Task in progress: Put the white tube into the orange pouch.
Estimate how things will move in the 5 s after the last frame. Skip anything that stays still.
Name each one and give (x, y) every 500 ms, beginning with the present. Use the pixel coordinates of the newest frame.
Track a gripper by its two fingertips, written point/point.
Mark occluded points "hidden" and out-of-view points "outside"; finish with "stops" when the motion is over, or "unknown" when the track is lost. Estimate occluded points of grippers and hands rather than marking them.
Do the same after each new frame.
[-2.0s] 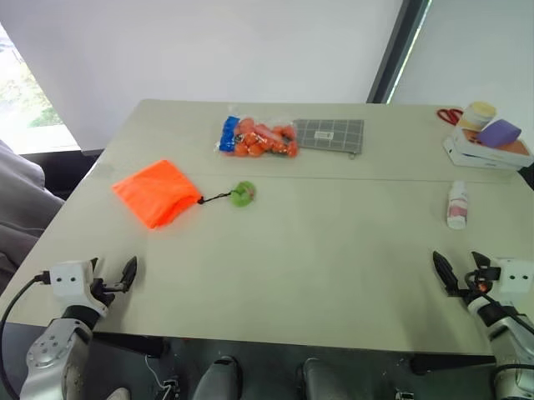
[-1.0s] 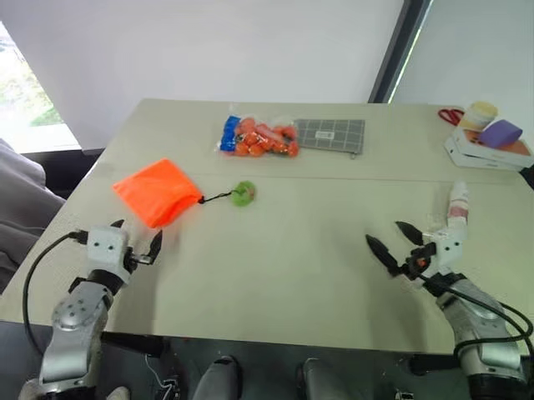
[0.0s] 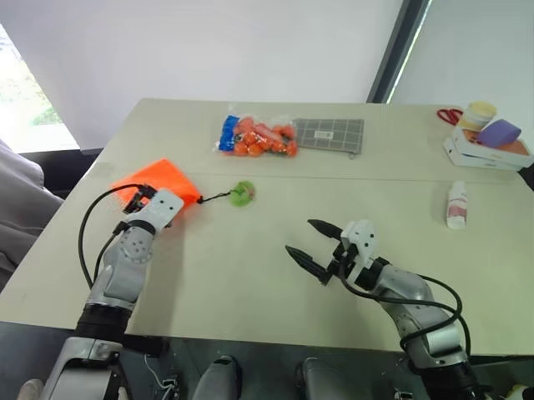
orange drawstring pouch: (158, 193) (160, 191) (188, 197) (235, 215) (235, 223) (235, 225) (236, 225) (237, 226) (239, 224) (243, 222) (244, 220)
white tube with pink label: (457, 206) (457, 206) (457, 206) (457, 206) (457, 206) (457, 205) (450, 199) (397, 201) (297, 273) (280, 253) (262, 237)
left gripper: (154, 190)/(174, 206) (175, 202)/(180, 206) (209, 207)/(214, 210) (247, 220)/(252, 224) (216, 228)/(217, 235) (228, 225)/(227, 233) (230, 222)/(229, 231) (236, 217)/(235, 226) (242, 217)/(242, 227) (252, 226)/(257, 236) (257, 230)/(263, 237)
right gripper: (285, 245)/(307, 220) (284, 243)/(307, 217) (316, 222)/(345, 204) (391, 196)/(430, 189) (433, 208)/(471, 205) (444, 211)/(469, 210) (442, 210)/(460, 208) (396, 221)/(414, 214) (308, 295)/(323, 278) (286, 272)/(300, 258) (260, 248)/(274, 237)

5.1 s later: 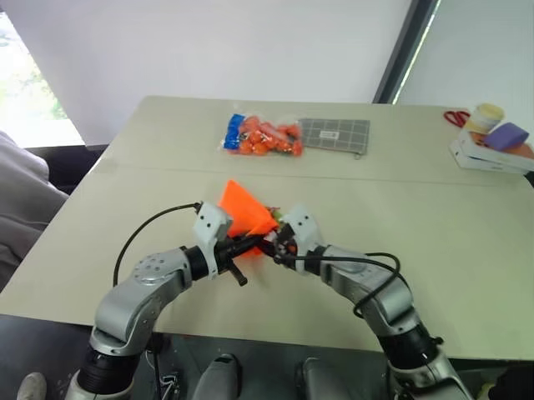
orange drawstring pouch: (244, 219) (235, 218) (244, 226) (240, 235) (241, 234) (244, 235) (248, 238) (247, 238) (249, 238) (242, 235) (247, 234)
left gripper: (257, 231)/(264, 237) (250, 238)/(255, 243) (231, 244)/(237, 248) (211, 239)/(222, 253) (204, 229)/(219, 243) (203, 211)/(221, 223) (229, 205)/(249, 223) (255, 212)/(276, 238) (257, 204)/(280, 234) (269, 203)/(299, 228) (276, 205)/(305, 227)
right gripper: (255, 243)/(269, 233) (247, 236)/(257, 223) (262, 258)/(281, 229) (280, 250)/(300, 228) (289, 239)/(305, 230) (306, 223)/(313, 217) (318, 188)/(325, 184) (303, 179)/(312, 175) (295, 184)/(305, 180) (305, 171)/(315, 168) (321, 170)/(330, 167)

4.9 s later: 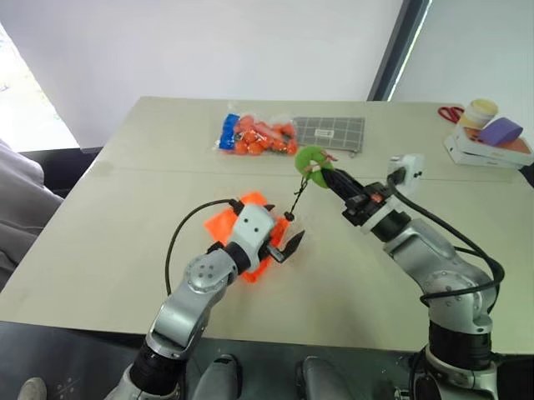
left gripper: (275, 205)/(305, 230) (281, 204)/(307, 217) (284, 201)/(296, 212) (280, 197)/(292, 213) (285, 204)/(297, 222) (291, 211)/(301, 231) (294, 214)/(303, 234) (293, 215)/(301, 231) (289, 216)/(297, 230) stops
right gripper: (320, 170)/(330, 168) (321, 168)/(331, 167) (317, 169)/(327, 168) (311, 171)/(321, 169) (307, 174)/(317, 171) stops

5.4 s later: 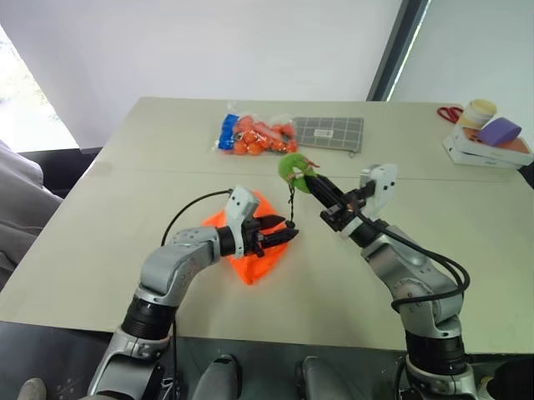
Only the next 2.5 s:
left gripper: (285, 218)/(299, 231) (283, 235)/(286, 241) (273, 251)/(274, 256) (256, 255)/(259, 261) (204, 227)/(221, 240) (174, 225)/(198, 238)
right gripper: (304, 176)/(314, 173) (312, 179)/(322, 176) (324, 183)/(333, 180) (331, 190)/(341, 186) (332, 205)/(351, 195) (334, 212)/(356, 201)

